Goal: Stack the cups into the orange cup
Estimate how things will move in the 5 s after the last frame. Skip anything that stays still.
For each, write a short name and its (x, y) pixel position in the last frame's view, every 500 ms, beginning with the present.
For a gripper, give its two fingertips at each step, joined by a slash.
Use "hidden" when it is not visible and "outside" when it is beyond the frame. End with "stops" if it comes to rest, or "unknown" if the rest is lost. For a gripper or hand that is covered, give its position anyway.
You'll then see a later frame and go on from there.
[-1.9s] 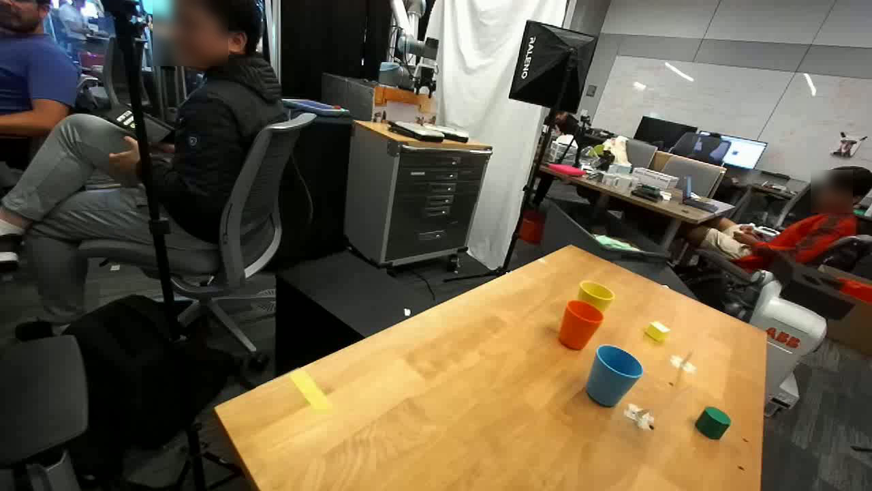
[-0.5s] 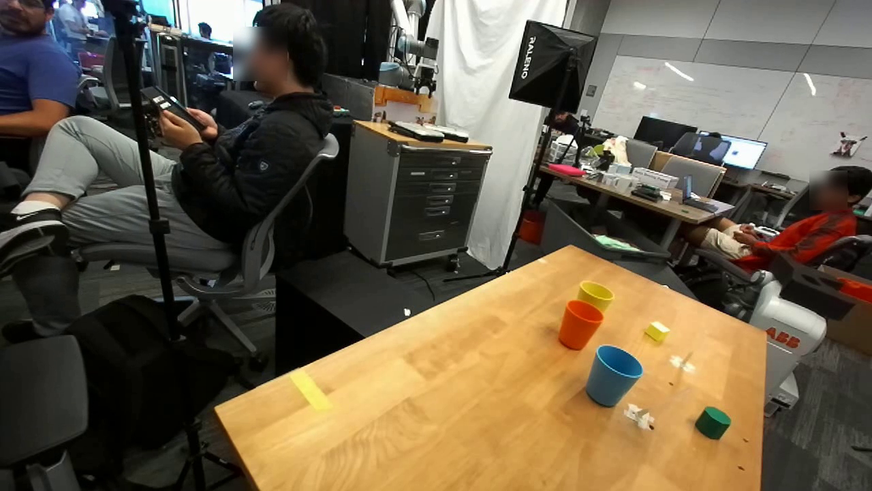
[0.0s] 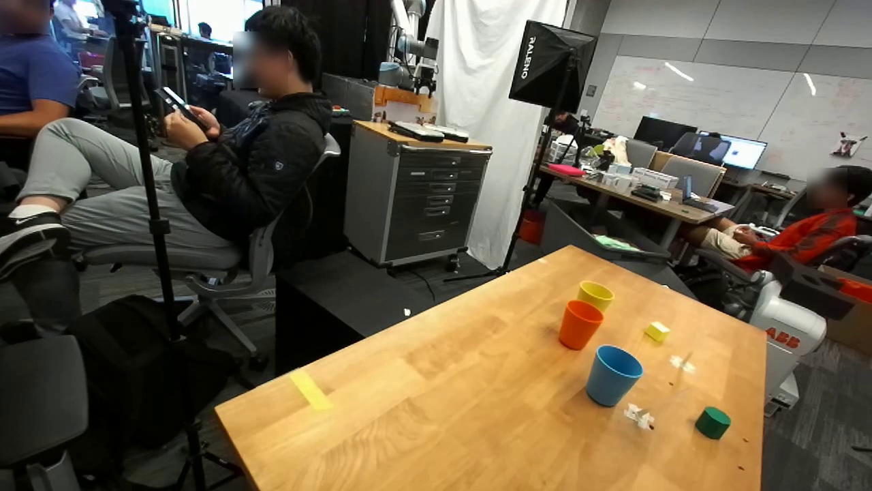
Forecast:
gripper: outside outside (835, 224)/(794, 227) (772, 230)/(731, 230) (727, 275)/(687, 275) (696, 312)/(658, 315) (681, 326)/(643, 332) (671, 345)/(634, 353) (658, 355)/(623, 366) (652, 361)/(621, 372) (636, 371)/(625, 374)

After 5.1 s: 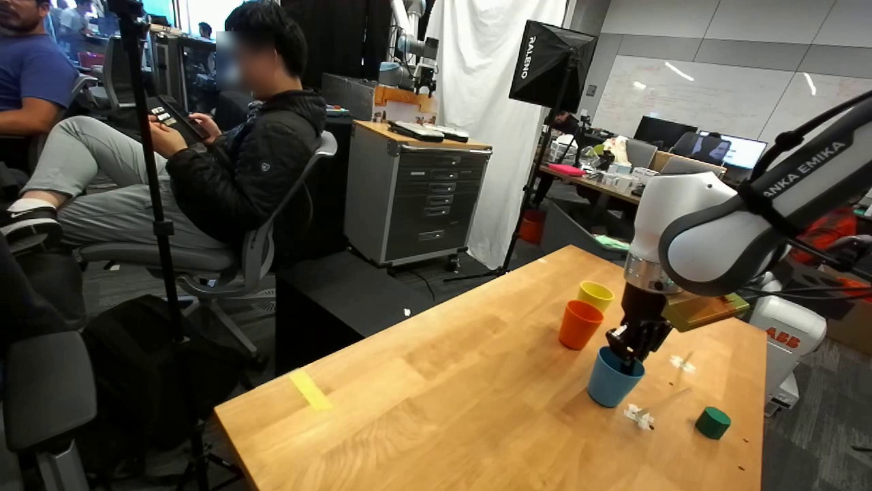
blue cup: (614, 376) (605, 370) (609, 347) (628, 296) (639, 265) (637, 245) (628, 244) (613, 262) (602, 276) (601, 282) (597, 288)
gripper: (632, 371)/(625, 373) (617, 362)/(615, 363) (623, 347)/(621, 347) (642, 299)/(640, 299) (658, 269)/(656, 269) (655, 251)/(653, 251) (646, 248)/(644, 248) (631, 266)/(629, 265) (619, 280)/(617, 280) (619, 285)/(617, 284) (615, 292)/(613, 291)

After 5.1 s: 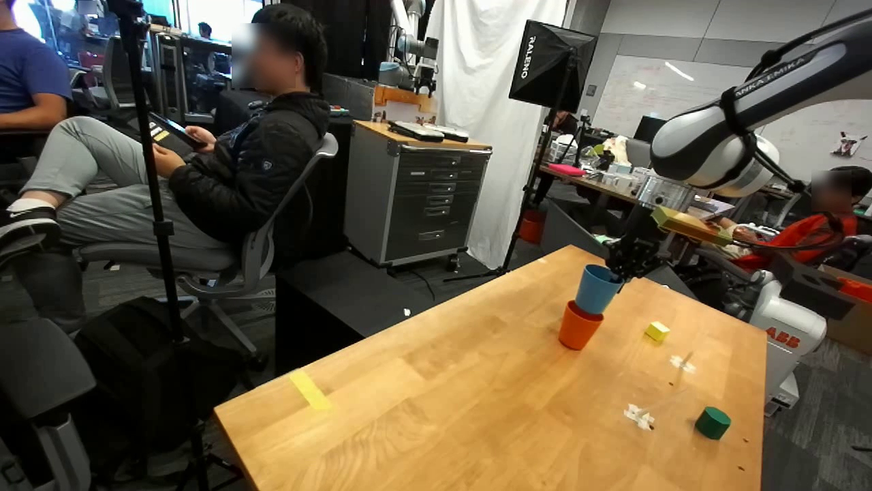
blue cup: (597, 289) (592, 297) (587, 309) stops
gripper: (614, 292)/(612, 291) (610, 298)/(608, 298) (607, 309)/(603, 309) (613, 311)/(597, 308) (625, 293)/(595, 287) (655, 273)/(620, 261) (673, 279)/(636, 265) (668, 280)/(630, 266) (654, 287)/(618, 274) (647, 298)/(610, 286) (639, 300)/(602, 289)

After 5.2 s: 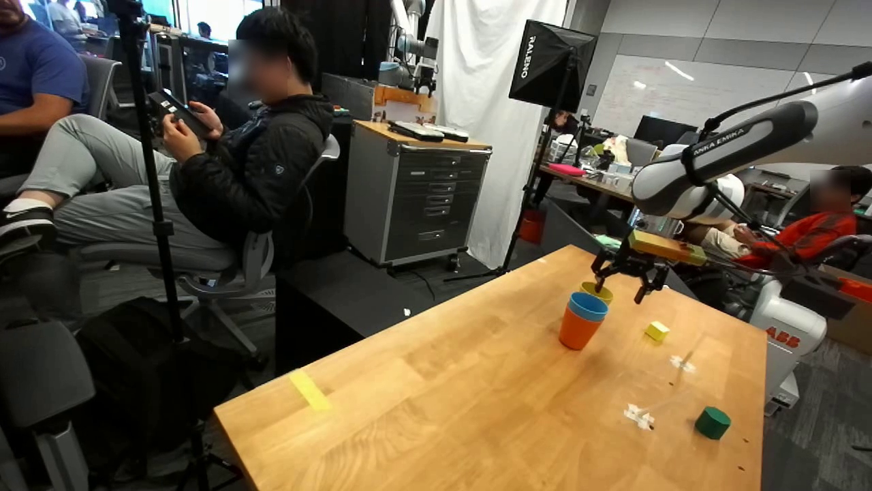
yellow cup: (593, 301) (593, 301) (594, 301) (593, 299) (595, 285) (606, 258) (618, 256) (630, 261) (637, 264) (612, 261) (603, 278)
gripper: (636, 303)/(599, 293) (628, 309)/(597, 302) (615, 307)/(605, 305) (610, 301)/(608, 300) (613, 286)/(611, 285) (626, 257)/(624, 256) (640, 249)/(638, 249) (662, 263)/(660, 262) (659, 262)/(657, 261) (633, 259)/(631, 259) (623, 276)/(621, 276)

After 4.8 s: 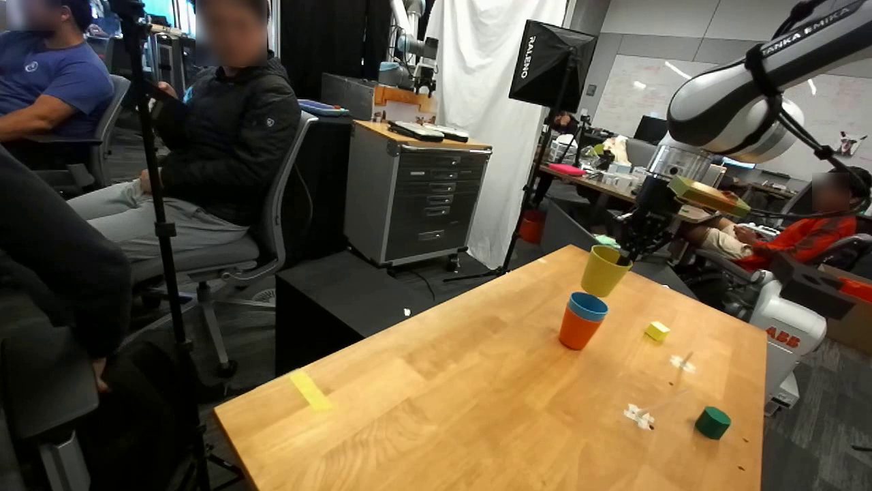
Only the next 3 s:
yellow cup: (605, 270) (601, 289) (595, 303) (589, 308) stops
gripper: (625, 269)/(623, 269) (620, 287)/(618, 287) (615, 303)/(613, 302) (621, 303)/(603, 299) (631, 280)/(598, 274) (665, 270)/(642, 275) (698, 302)/(684, 320)

